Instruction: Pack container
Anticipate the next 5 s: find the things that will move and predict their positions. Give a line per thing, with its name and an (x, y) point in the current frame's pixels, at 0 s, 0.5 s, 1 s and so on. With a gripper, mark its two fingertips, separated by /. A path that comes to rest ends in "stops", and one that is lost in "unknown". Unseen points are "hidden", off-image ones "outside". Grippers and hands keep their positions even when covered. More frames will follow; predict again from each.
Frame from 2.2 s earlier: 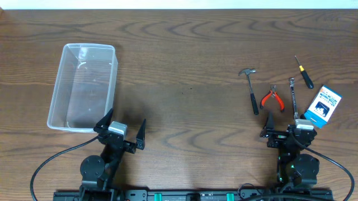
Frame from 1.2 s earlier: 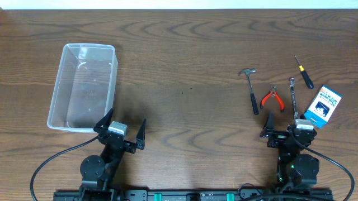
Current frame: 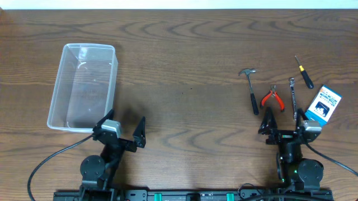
clear plastic container: (83, 88) (83, 88) (83, 88) (83, 88) (83, 88) (97, 88) (114, 88) (127, 99) (131, 102) stops
robot's left gripper: (115, 110)/(143, 116) (93, 99)/(125, 95) (90, 98)/(124, 94) (76, 62)/(82, 59) (93, 60)/(93, 60) (114, 67)/(114, 66) (153, 78)/(153, 78) (172, 108)/(173, 108) (147, 96)/(155, 98) (59, 75)/(93, 68) (39, 110)/(46, 105)
robot's right gripper: (268, 107)/(296, 109) (259, 95)/(288, 95) (259, 90)/(279, 88) (265, 92)/(271, 91) (264, 94)/(271, 93) (265, 94)/(271, 93) (265, 92)/(271, 91) (266, 91)/(273, 90) (266, 90)/(273, 89) stops

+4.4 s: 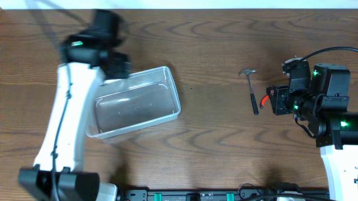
clear plastic container: (131, 102) (132, 101) (134, 101) (148, 98) (174, 94) (182, 94) stops
robot's left gripper: (81, 70)/(114, 69) (34, 107)/(47, 99) (65, 114)/(65, 114) (100, 99)/(100, 99) (128, 89)/(129, 89) (115, 92)/(125, 89) (71, 77)/(90, 70) (38, 84)/(70, 73) stops
robot's right gripper: (267, 90)/(276, 89) (269, 90)/(276, 89) (269, 89)/(277, 88) (269, 89)/(277, 88) (269, 88)/(277, 87) (265, 88)/(282, 86) (278, 66)/(298, 66) (253, 59)/(273, 57) (240, 73)/(258, 72) (242, 78)/(259, 76) (243, 81)/(258, 79)

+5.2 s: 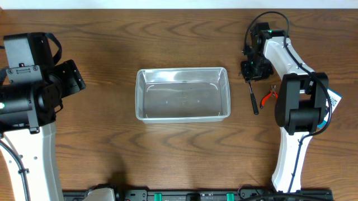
small black-handled hammer: (251, 90) (253, 90) (251, 72) (227, 67) (195, 88) (197, 99) stops
robot's right gripper: (246, 81)/(254, 80) (249, 81)/(252, 81) (248, 76)/(249, 76) (211, 51)/(212, 50) (183, 84)/(184, 83) (184, 96)/(187, 88) (231, 43)/(246, 40) (267, 75)/(280, 80) (261, 94)/(273, 99) (260, 97)/(270, 101) (264, 98)/(265, 99)

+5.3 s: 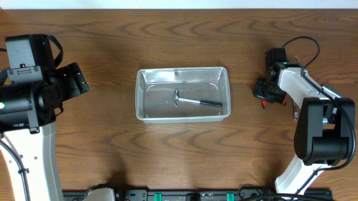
red-handled pliers: (272, 96) (237, 70) (187, 81) (187, 91) (188, 91) (188, 92) (188, 92) (188, 92) (188, 92) hidden hidden
silver wrench: (294, 99) (294, 99) (294, 99) (294, 99) (294, 99) (294, 99) (294, 99) (294, 99) (291, 98) (265, 98) (221, 98)
robot's right gripper: (263, 98)/(265, 99) (222, 58)/(224, 57) (187, 89)/(188, 88) (187, 100)/(193, 93) (255, 59)/(278, 53) (292, 79)/(315, 80) (284, 94)/(304, 96) (288, 100)/(299, 101) (290, 100)/(293, 101) (265, 90)/(267, 90) (191, 74)/(192, 73)

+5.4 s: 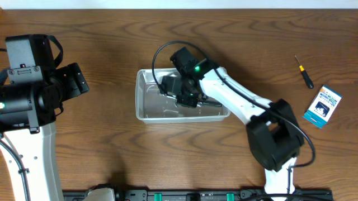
silver wrench: (182, 99) (178, 106) (173, 113) stops
black and yellow screwdriver: (304, 73) (304, 73) (304, 73) (304, 73) (304, 73) (304, 73) (301, 74) (298, 74) (291, 74) (220, 70) (186, 87)
robot's right gripper: (181, 102)/(182, 99) (196, 82)/(203, 66) (298, 53)/(326, 44) (294, 71)/(317, 66) (292, 77)/(313, 74) (291, 80)/(309, 78) (295, 81)/(305, 80) (297, 83)/(302, 82) (289, 81)/(293, 81) (223, 58)/(227, 53) (187, 97)/(188, 93)

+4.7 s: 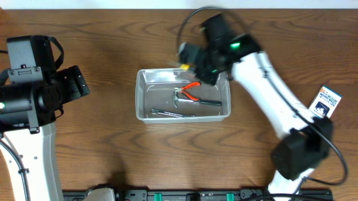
black and yellow screwdriver: (192, 69) (182, 99) (181, 103) (180, 107) (181, 104) stops
blue and white box: (323, 106) (323, 106) (323, 106) (323, 106) (323, 106) (323, 106) (320, 106) (317, 105) (314, 104) (266, 100) (218, 96)
robot's right gripper: (195, 77)/(197, 72) (188, 104)/(190, 95) (207, 62)/(229, 46) (340, 68)/outside (332, 92)/(355, 110) (318, 90)/(342, 105) (313, 98)/(335, 113) (314, 100)/(332, 112) (306, 98)/(323, 107) (269, 57)/(290, 56) (186, 85)/(195, 66)

